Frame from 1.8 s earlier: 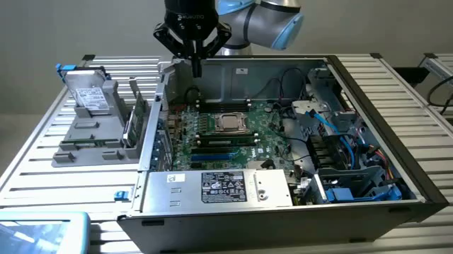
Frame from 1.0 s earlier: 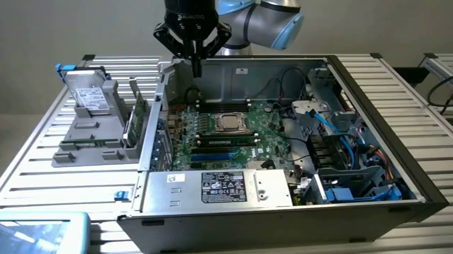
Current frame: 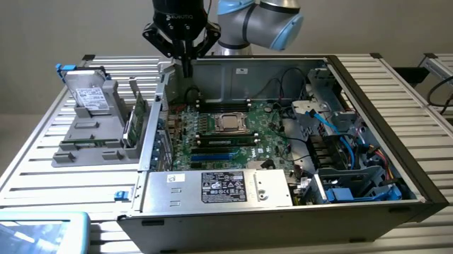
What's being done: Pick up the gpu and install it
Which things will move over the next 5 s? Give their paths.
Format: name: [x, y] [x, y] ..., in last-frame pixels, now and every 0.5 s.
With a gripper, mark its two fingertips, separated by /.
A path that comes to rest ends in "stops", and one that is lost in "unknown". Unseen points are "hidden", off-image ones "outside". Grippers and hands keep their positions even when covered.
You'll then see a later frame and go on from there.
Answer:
gripper: [188, 73]/[187, 73] [176, 74]/[175, 74] [164, 75]/[163, 75] [152, 77]/[151, 77] [143, 78]/[142, 78] [132, 82]/[132, 82] [122, 86]/[121, 86] [118, 87]/[117, 87] stops

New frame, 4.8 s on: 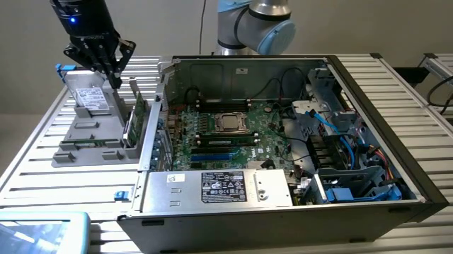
gripper: [117, 84]/[116, 84] [117, 84]/[116, 84] [117, 85]/[116, 85] [117, 85]/[116, 85] [120, 85]/[112, 85] [123, 84]/[107, 85] [123, 84]/[107, 85] [123, 87]/[107, 89] [124, 91]/[108, 93] [126, 94]/[107, 96] [128, 98]/[109, 99]

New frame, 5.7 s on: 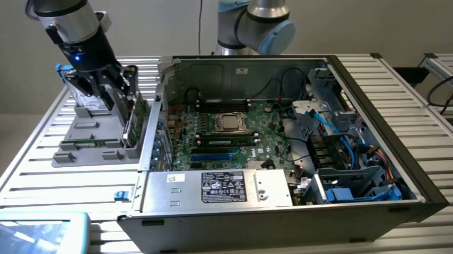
gripper: [130, 105]/[112, 105] [133, 107]/[115, 108] [134, 110]/[116, 110] [135, 112]/[117, 112] [135, 114]/[117, 114] [135, 114]/[118, 115] [136, 117]/[119, 117] [138, 119]/[121, 119] stops

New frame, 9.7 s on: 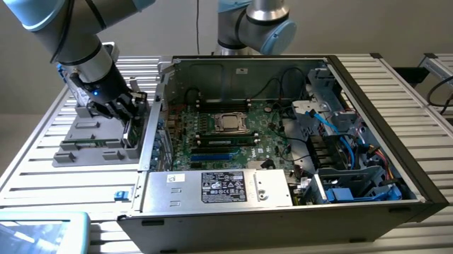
green graphics card: [135, 122] [134, 120] [132, 117] [130, 114] [130, 113] [129, 113] [129, 113] [128, 113] [126, 112] [124, 109] [122, 103]
gripper: [137, 123]/[130, 123] [136, 119]/[128, 119] [135, 117]/[128, 118] [133, 112]/[125, 113] [133, 110]/[125, 111] [132, 110]/[124, 111] [131, 111]/[123, 111] [130, 111]/[122, 111] [129, 112]/[121, 111] [127, 110]/[119, 110] [124, 103]/[116, 102]

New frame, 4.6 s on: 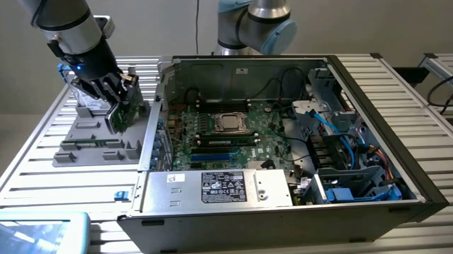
green graphics card: [124, 109] [121, 101] [118, 93] [115, 84] [112, 75] [109, 66] [107, 57] [108, 47] [112, 38] [122, 37] [131, 35]
gripper: [126, 109]/[118, 108] [124, 101]/[115, 101] [120, 93]/[112, 93] [117, 85]/[108, 85] [114, 76]/[105, 75] [110, 66]/[101, 66] [109, 56]/[99, 55] [109, 45]/[99, 44] [114, 35]/[104, 34] [122, 31]/[111, 31] [132, 32]/[122, 31]

